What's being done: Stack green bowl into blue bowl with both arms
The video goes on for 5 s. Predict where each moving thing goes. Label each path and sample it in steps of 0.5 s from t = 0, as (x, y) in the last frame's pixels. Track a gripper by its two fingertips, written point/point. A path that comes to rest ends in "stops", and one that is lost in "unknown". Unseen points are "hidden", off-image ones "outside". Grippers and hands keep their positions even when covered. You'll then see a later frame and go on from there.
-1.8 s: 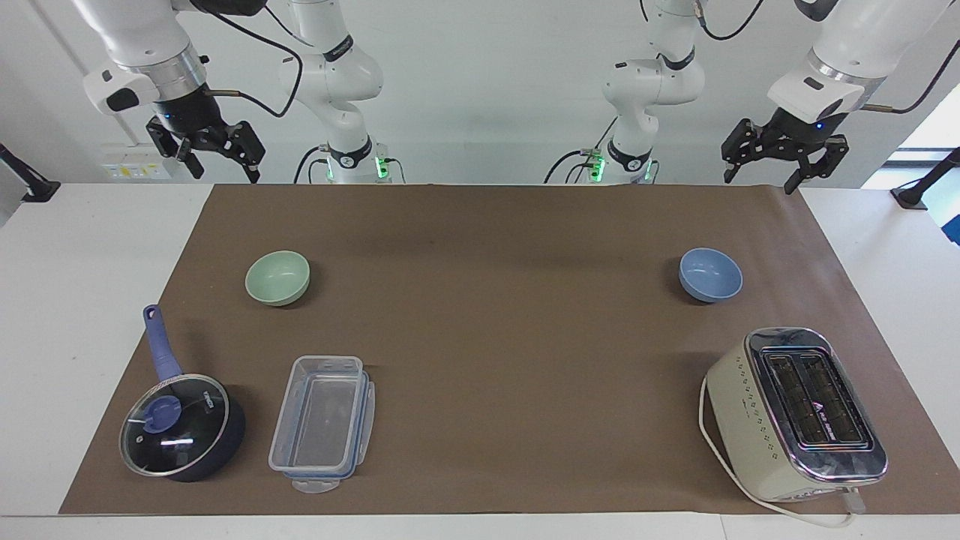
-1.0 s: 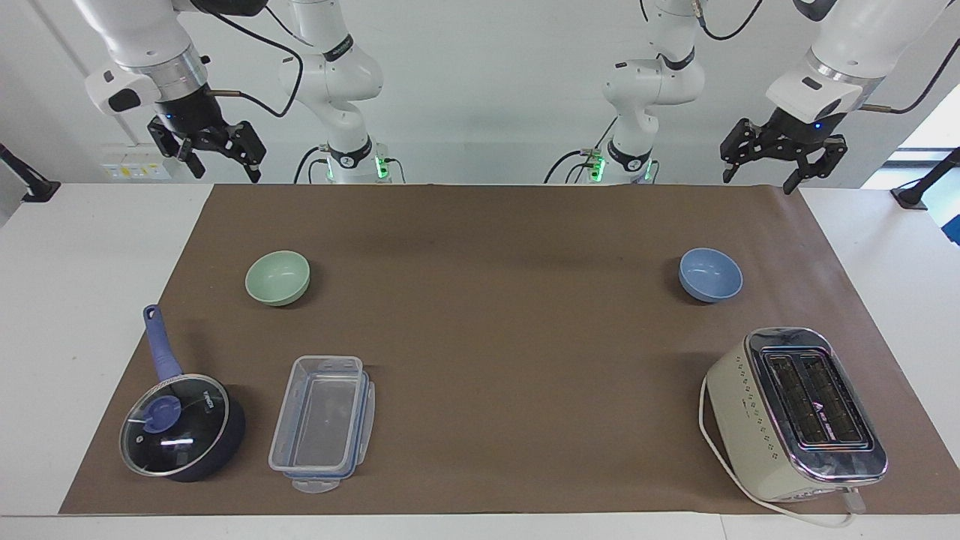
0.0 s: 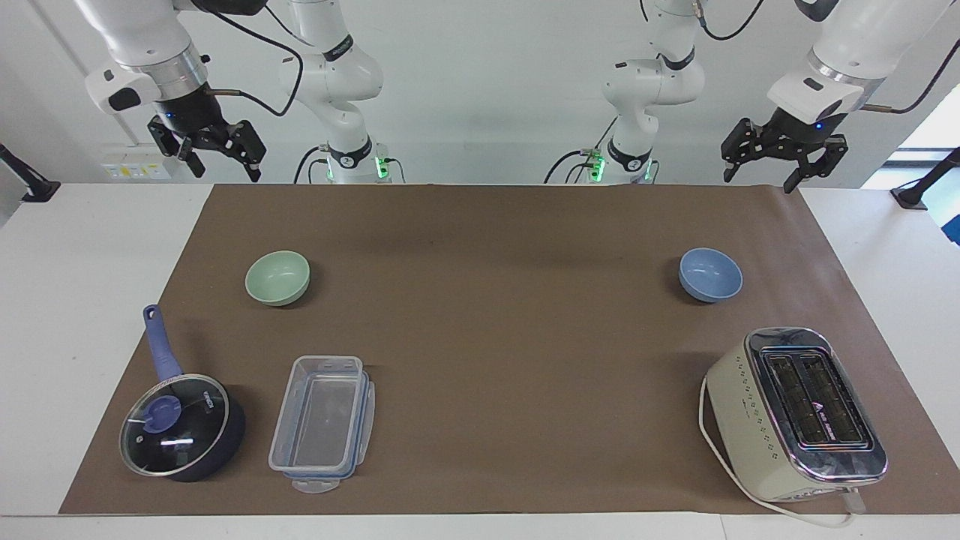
robot's left gripper: (731, 179)/(786, 188) (731, 178)/(786, 188) (731, 178)/(786, 188) (731, 178)/(786, 188) (731, 178)/(786, 188) (731, 178)/(786, 188) (730, 178)/(786, 188) (730, 178)/(785, 188) (745, 183)/(798, 193) (760, 217)/(808, 228) (751, 246)/(793, 258)

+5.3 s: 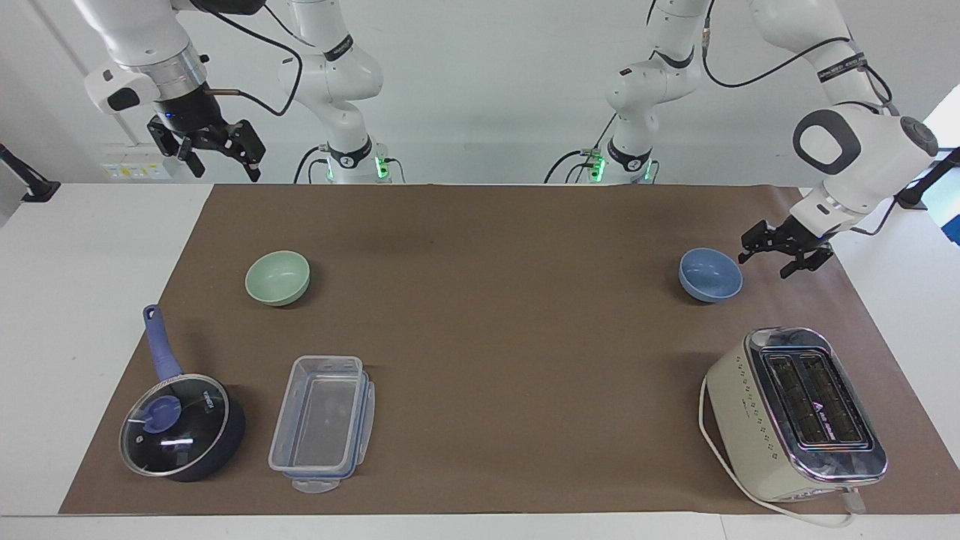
blue bowl: (710, 274) (710, 274) (708, 272) (706, 268) (671, 264) (618, 260) (570, 261) (524, 261) stops
robot's left gripper: (744, 262)/(783, 274) (725, 273)/(754, 282) (732, 278)/(737, 280) (733, 279)/(735, 279) (712, 270)/(713, 271) (648, 268)/(649, 268) (592, 265)/(593, 265) (548, 265)/(550, 265) (539, 264)/(548, 265) (535, 262)/(572, 265) (584, 250)/(626, 256)
robot's right gripper: (203, 174)/(255, 178) (203, 174)/(255, 178) (203, 174)/(255, 178) (202, 174)/(254, 178) (202, 174)/(254, 178) (202, 174)/(254, 178) (202, 174)/(254, 178) (202, 174)/(254, 178) (200, 174)/(251, 178) (196, 187)/(248, 190) (182, 255)/(234, 248)

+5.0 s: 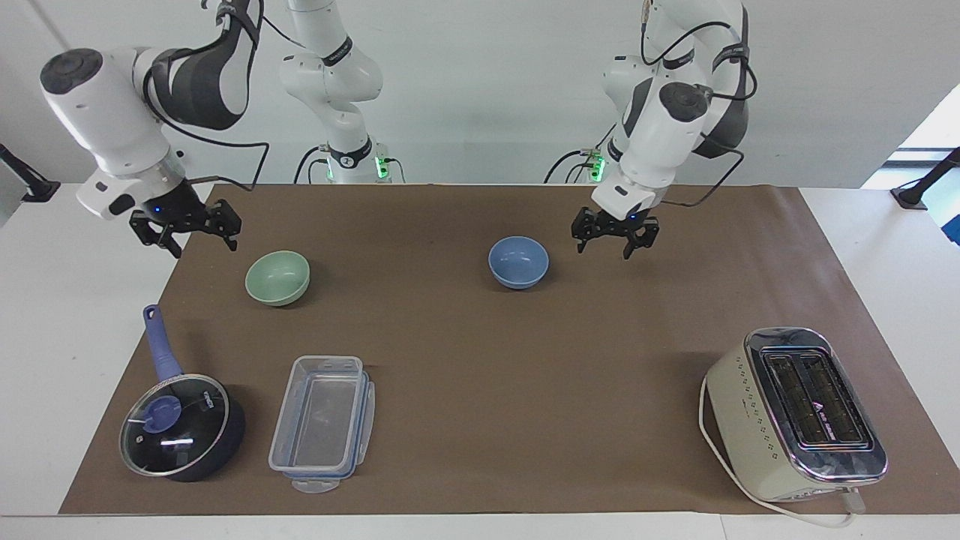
green bowl: (278, 278) (278, 278) (278, 278) (278, 279) (280, 286) (277, 280) (331, 265) (431, 252) (492, 241) (508, 244) (521, 250)
robot's left gripper: (581, 251)/(623, 257) (660, 227)/(710, 235) (722, 194)/(777, 203) (713, 187)/(766, 197) (724, 179)/(779, 185) stops
robot's right gripper: (181, 252)/(233, 246) (215, 288)/(259, 277) (229, 296)/(271, 286) (242, 296)/(268, 290) (252, 296)/(253, 296) (236, 287)/(238, 287) (291, 277)/(293, 276) (403, 262)/(405, 261) (484, 250)/(486, 250) (491, 256)/(492, 256) (491, 258)/(493, 257)

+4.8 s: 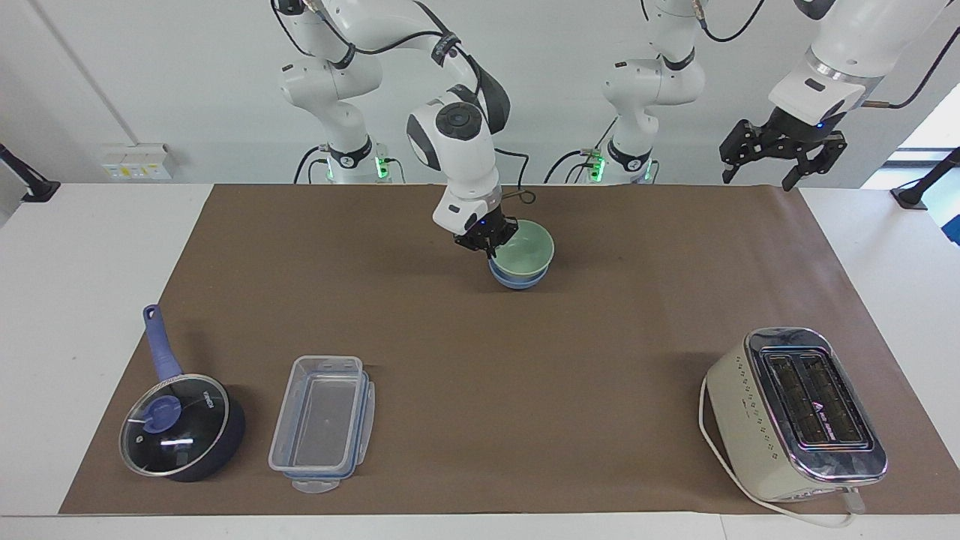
robot's left gripper: (730, 179)/(785, 186) (732, 183)/(788, 189) (731, 195)/(787, 203) (722, 207)/(777, 215) (718, 209)/(772, 217) (718, 208)/(772, 217) (720, 206)/(774, 214) (720, 206)/(774, 214) (720, 206)/(774, 214) (720, 204)/(774, 212) (720, 200)/(774, 207)
robot's right gripper: (492, 258)/(494, 257) (490, 259)/(492, 258) (493, 260)/(495, 259) (493, 261)/(495, 260) (492, 262)/(494, 262) (491, 263)/(493, 262) (485, 264)/(497, 261) (467, 266)/(507, 257) (404, 262)/(451, 258) (362, 226)/(413, 226) (305, 189)/(358, 195)

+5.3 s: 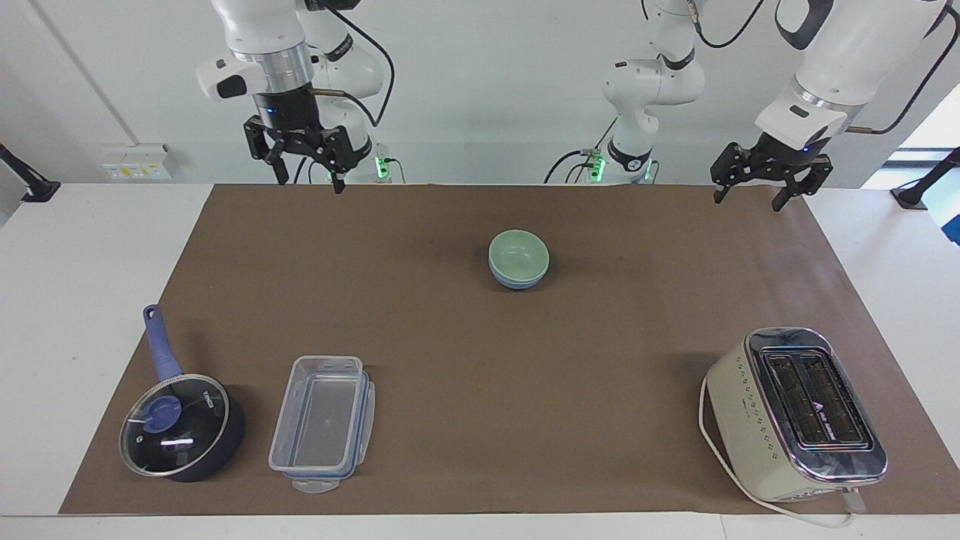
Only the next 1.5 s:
robot's right gripper: (247, 168)/(297, 178) (209, 170)/(262, 176) stops

